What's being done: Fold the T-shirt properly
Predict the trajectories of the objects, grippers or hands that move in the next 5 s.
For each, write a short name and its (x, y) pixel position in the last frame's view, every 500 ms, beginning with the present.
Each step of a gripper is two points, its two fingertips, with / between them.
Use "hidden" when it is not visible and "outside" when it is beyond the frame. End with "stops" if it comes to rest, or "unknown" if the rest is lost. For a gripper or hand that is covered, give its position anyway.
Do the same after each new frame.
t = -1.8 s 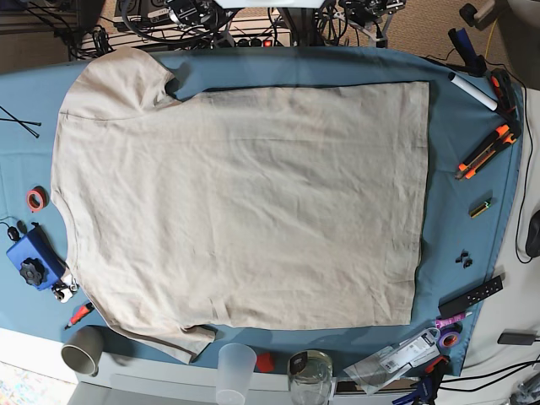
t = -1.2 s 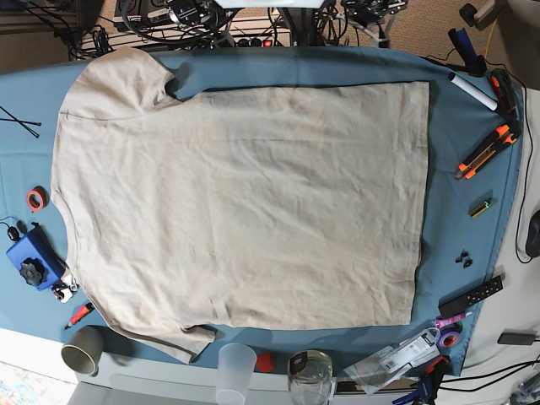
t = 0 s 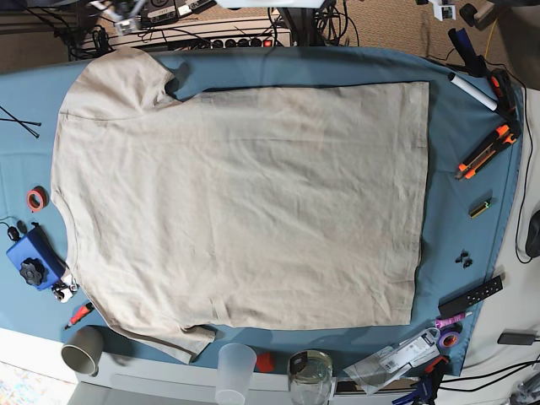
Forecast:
robot's left gripper: (420, 4)/(420, 4) (434, 21)/(434, 20) (438, 53)/(437, 53) (453, 57)/(422, 51) (453, 59)/(423, 53) (453, 64)/(423, 58) (453, 98)/(422, 93) (442, 100)/(415, 101) (430, 104)/(407, 107) (400, 99)/(394, 101) (397, 95)/(395, 95)
robot's right gripper: outside (85, 17)/(85, 17) (19, 49)/(18, 49) (32, 53)/(15, 51) (50, 59)/(37, 56) (91, 71)/(79, 69) (115, 77)/(102, 76) (117, 76)/(105, 75) (117, 76)/(105, 75) (117, 74)/(112, 73) (103, 68)/(102, 68)

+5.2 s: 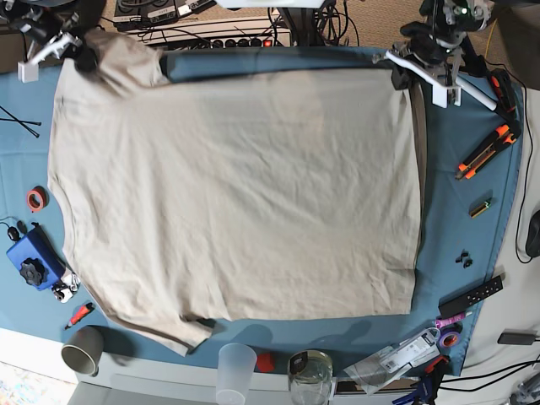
beige T-shirt: (234, 193) (228, 162) (228, 170) (228, 181) (228, 194) (228, 203) (228, 209) (228, 212) stops
robot's left gripper: (401, 88)/(399, 88) (404, 61)/(402, 61) (410, 71)/(408, 71) (413, 93)/(411, 93) (417, 124)/(415, 125) (420, 158)/(418, 158) (413, 174)/(411, 173) (404, 199)/(402, 199) (398, 212)/(396, 212) (398, 216)/(396, 215) (412, 226)/(396, 225)
robot's right gripper: (97, 58)/(97, 58) (75, 31)/(74, 30) (71, 59)/(71, 59) (67, 79)/(66, 78) (83, 115)/(83, 115) (81, 143)/(80, 143) (83, 163)/(82, 163) (70, 174)/(69, 174) (74, 184)/(73, 184) (81, 191)/(81, 191) (75, 210)/(66, 208)

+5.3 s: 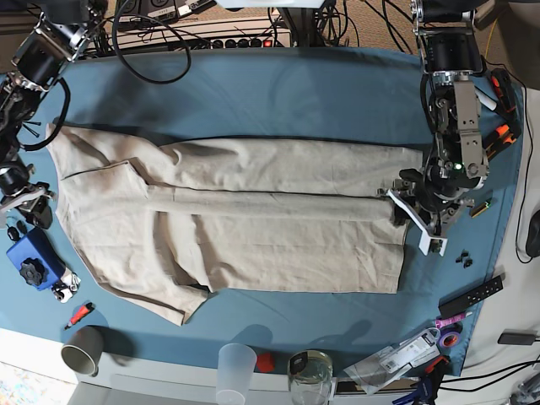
robot's left gripper: (416, 227)/(395, 225) (432, 201)/(409, 199) (440, 183)/(418, 182) (430, 167)/(410, 168) (416, 168)/(397, 168) (414, 165)/(397, 166) (412, 165)/(395, 165) (404, 162)/(388, 162) (404, 162)/(388, 162) (411, 170)/(393, 169) (415, 174)/(398, 175)
robot's right gripper: (54, 219)/(45, 216) (41, 205)/(34, 202) (42, 163)/(34, 161) (32, 135)/(24, 132) (31, 137)/(23, 134) (57, 138)/(49, 135) (46, 139)/(34, 136) (42, 125)/(32, 120) (60, 128)/(52, 122) (76, 137)/(67, 133) (76, 137)/(67, 134)

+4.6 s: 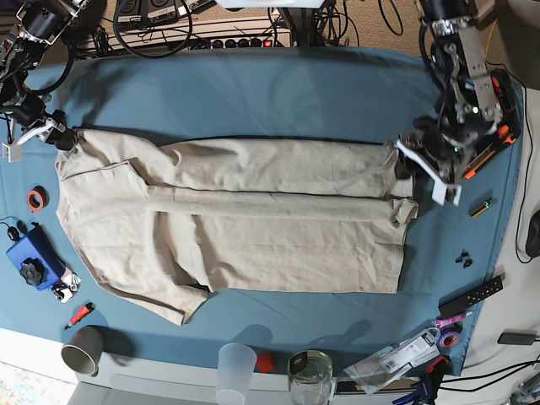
beige T-shirt: (229, 215) (229, 215) (230, 204) (231, 193) (232, 183) (233, 172) (234, 161) (235, 152) stops
robot's left gripper: (415, 181)/(398, 180) (411, 173)/(395, 174) (399, 164)/(397, 164) (413, 148)/(411, 148) (414, 118)/(412, 117) (432, 97)/(430, 96) (433, 95)/(431, 95) (449, 107)/(429, 105) (451, 144)/(429, 139) (441, 144)/(419, 137) (441, 144)/(419, 137)
robot's right gripper: (76, 137)/(67, 133) (76, 138)/(68, 134) (72, 138)/(71, 137) (54, 136)/(52, 136) (56, 104)/(55, 104) (53, 84)/(51, 83) (54, 84)/(52, 83) (35, 109)/(30, 106) (14, 182)/(9, 180) (53, 251)/(39, 252) (93, 224)/(81, 223)

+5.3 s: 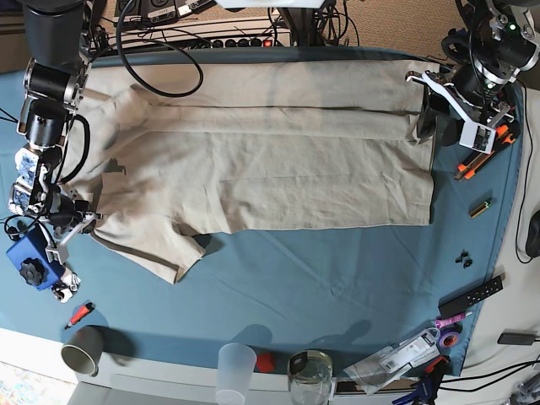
robot's left gripper: (441, 145)/(419, 137) (441, 145)/(419, 138) (442, 148)/(420, 141) (442, 148)/(420, 141) (442, 149)/(420, 142) (443, 152)/(421, 145) (444, 194)/(423, 189) (430, 222)/(412, 220) (426, 217)/(413, 216) (418, 216)/(416, 216) (418, 217)/(416, 217)
robot's right gripper: (96, 217)/(94, 217) (93, 186)/(92, 186) (91, 166)/(90, 166) (74, 218)/(63, 220) (92, 239)/(79, 243) (108, 218)/(95, 221) (114, 216)/(101, 219) (113, 216)/(101, 218) (115, 216)/(103, 219) (105, 218)/(104, 218) (96, 218)/(95, 218)

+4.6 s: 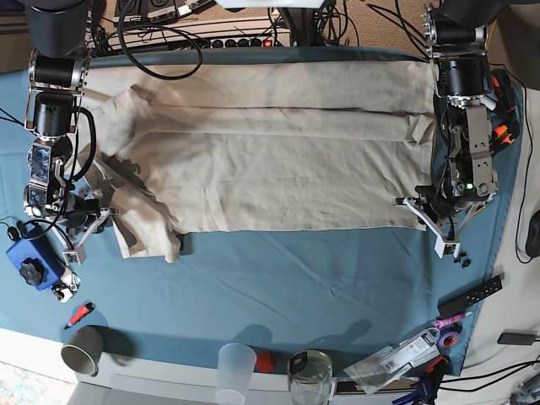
robot's right gripper: (102, 218)/(102, 218) (93, 229)/(92, 229) (101, 241)/(92, 244) (112, 215)/(99, 219) (127, 221)/(113, 224) (112, 222)/(112, 222) (117, 240)/(117, 240) (130, 236)/(117, 241) (131, 226)/(118, 229) (126, 226)/(124, 226) (127, 223)/(126, 223)

